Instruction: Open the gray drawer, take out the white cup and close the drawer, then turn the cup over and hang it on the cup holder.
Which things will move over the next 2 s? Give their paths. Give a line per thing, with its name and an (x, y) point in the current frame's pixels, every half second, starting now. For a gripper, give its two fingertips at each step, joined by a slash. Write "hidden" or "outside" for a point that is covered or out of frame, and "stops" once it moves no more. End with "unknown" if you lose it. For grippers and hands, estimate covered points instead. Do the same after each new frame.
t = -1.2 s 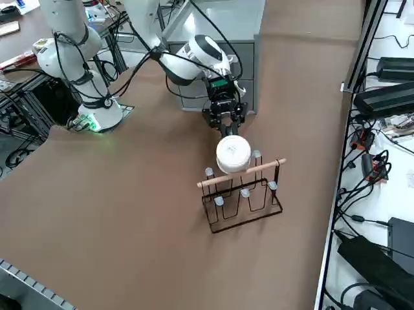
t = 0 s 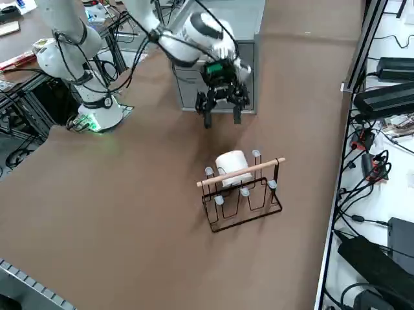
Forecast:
gripper: (238, 121)/(208, 126) (219, 98)/(195, 103) (186, 88)/(176, 83) (169, 70)/(174, 55) (178, 38)/(191, 24)

